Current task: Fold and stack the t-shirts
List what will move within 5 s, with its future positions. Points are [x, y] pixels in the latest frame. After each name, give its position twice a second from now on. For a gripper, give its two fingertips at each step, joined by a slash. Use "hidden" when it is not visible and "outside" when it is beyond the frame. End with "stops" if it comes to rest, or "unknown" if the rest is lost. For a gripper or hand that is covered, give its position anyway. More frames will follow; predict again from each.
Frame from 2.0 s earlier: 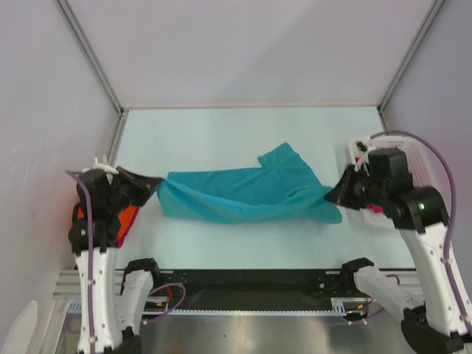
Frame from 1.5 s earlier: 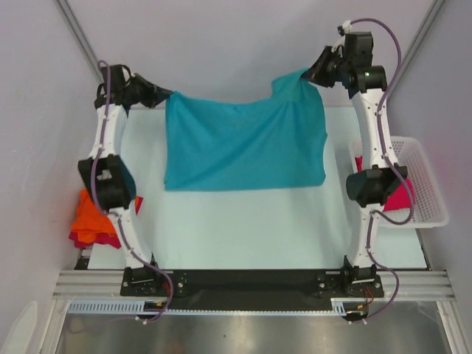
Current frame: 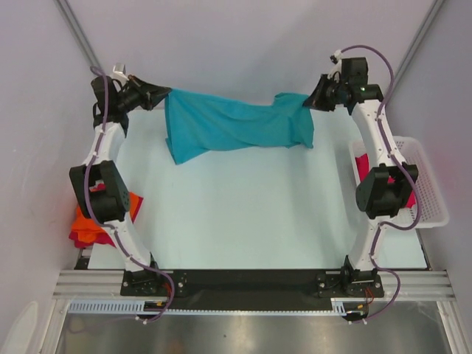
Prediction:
teal t-shirt: [237, 125] [236, 142] [246, 165] [246, 173] [245, 182] stops
robot's left gripper: [170, 89]/[170, 89] [169, 120]/[169, 120] [176, 166]/[176, 166] [176, 180]/[176, 180] [171, 191]/[177, 183] [172, 188]/[178, 178] [182, 181]/[186, 171] [197, 185]/[201, 176] [190, 203]/[195, 198] [183, 213]/[188, 210] [184, 214]/[184, 214]
robot's right gripper: [304, 105]/[304, 105] [307, 148]/[307, 148] [313, 187]/[313, 187] [312, 209]/[314, 210] [310, 212]/[317, 214] [295, 206]/[300, 207] [275, 200]/[280, 200] [275, 201]/[279, 202] [276, 201]/[281, 202] [278, 202]/[284, 202] [281, 201]/[286, 202]

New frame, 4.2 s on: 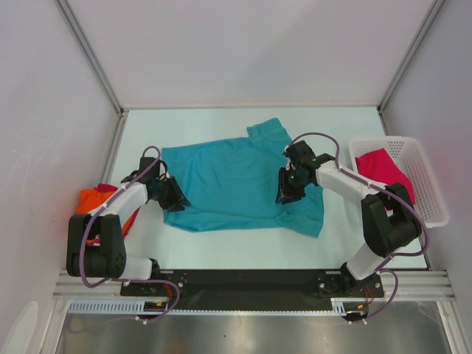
teal t-shirt: [244, 183] [244, 183] [244, 183] [244, 183] [244, 183] [244, 183] [242, 185] [238, 188] [237, 190] stops
robot's left gripper: [185, 208]/[190, 204] [185, 213]/[185, 213] [182, 213]/[182, 213] [173, 220]/[184, 214] [175, 219]/[185, 214] [185, 220]/[185, 220] [175, 222]/[175, 222] [172, 243]/[184, 235] [172, 229]/[185, 220] [177, 224]/[189, 215] [180, 220]/[192, 212]
robot's right gripper: [277, 202]/[282, 202] [280, 201]/[285, 202] [282, 201]/[288, 201] [284, 200]/[290, 201] [289, 198]/[295, 199] [291, 197]/[297, 198] [291, 198]/[297, 199] [290, 201]/[296, 201] [282, 210]/[286, 211] [280, 239]/[285, 238] [276, 239]/[282, 238]

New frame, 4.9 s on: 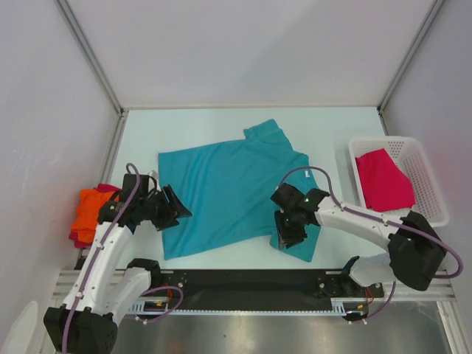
teal t-shirt: [239, 192] [239, 192] [239, 192] [239, 192] [239, 192] [245, 190] [251, 188] [255, 187] stops
robot's left gripper: [179, 222]/[191, 214] [183, 202]/[195, 194] [184, 201]/[196, 193] [185, 202]/[197, 194] [184, 199]/[196, 191] [184, 198]/[197, 191] [183, 199]/[196, 191] [183, 197]/[196, 190] [181, 189]/[195, 181] [169, 214]/[189, 204] [148, 233]/[173, 221]
robot's right gripper: [280, 247]/[285, 246] [258, 177]/[264, 178] [276, 153]/[281, 154] [278, 143]/[283, 144] [283, 138]/[289, 139] [289, 138]/[289, 138] [307, 135]/[307, 135] [304, 132]/[305, 133] [302, 112]/[307, 113] [281, 211]/[287, 212] [280, 222]/[287, 223]

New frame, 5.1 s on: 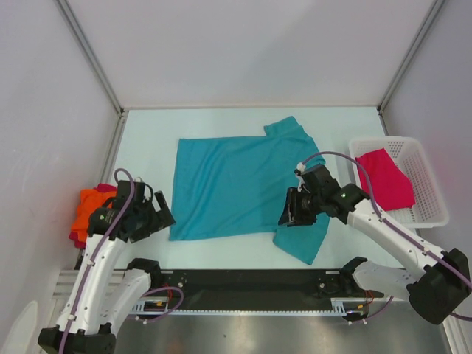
robot's left gripper: [150, 234]/[174, 222] [166, 238]/[186, 225] [173, 241]/[193, 228] [173, 242]/[194, 228] [166, 241]/[184, 223] [168, 245]/[186, 227] [171, 243]/[189, 226] [173, 240]/[191, 223] [173, 238]/[191, 221] [172, 236]/[190, 220] [178, 233]/[183, 227]
robot's right gripper: [279, 223]/[286, 224] [278, 225]/[285, 226] [281, 225]/[288, 226] [286, 227]/[293, 227] [292, 232]/[300, 232] [300, 246]/[308, 247] [300, 263]/[310, 266] [304, 253]/[317, 256] [301, 256]/[313, 259] stops

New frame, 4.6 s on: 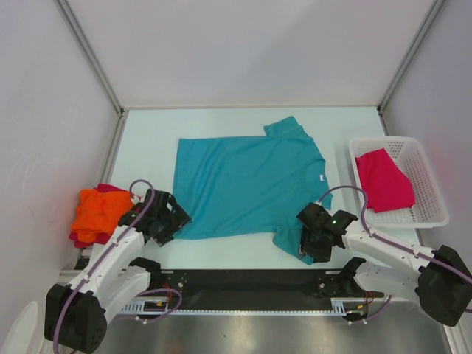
teal t-shirt: [255, 187] [255, 187] [255, 187] [255, 185] [254, 181] [252, 178] [252, 175] [251, 173] stops
robot's left gripper: [172, 236]/[189, 221] [178, 233]/[183, 228] [184, 235]/[184, 235] [182, 221]/[182, 221] [175, 214]/[175, 214] [172, 213]/[172, 213] [175, 193]/[175, 193] [178, 178]/[178, 178] [180, 175]/[180, 175] [176, 176]/[187, 163] [174, 183]/[186, 171]
robot's right gripper: [300, 257]/[313, 260] [300, 257]/[313, 261] [306, 259]/[306, 259] [306, 247]/[306, 247] [318, 232]/[318, 232] [326, 226]/[326, 226] [318, 193]/[318, 193] [320, 182]/[320, 182] [318, 170]/[318, 170] [313, 165]/[320, 168] [292, 170]/[299, 171]

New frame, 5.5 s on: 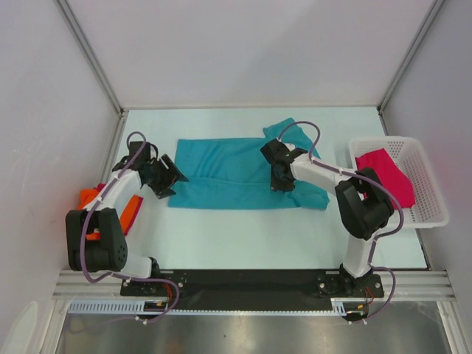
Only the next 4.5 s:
robot's left gripper: [176, 192]/[188, 180] [176, 192]/[188, 180] [175, 192]/[188, 181] [164, 146]/[180, 131] [164, 148]/[181, 134] [163, 148]/[181, 136] [164, 148]/[182, 137] [165, 150]/[183, 139] [173, 152]/[191, 141] [178, 148]/[192, 138]
robot's right gripper: [277, 190]/[283, 190] [278, 183]/[283, 183] [282, 174]/[287, 174] [293, 124]/[301, 126] [292, 134]/[298, 137] [294, 120]/[300, 125] [305, 125]/[310, 130] [297, 122]/[302, 127] [281, 124]/[286, 129] [284, 129]/[284, 129]

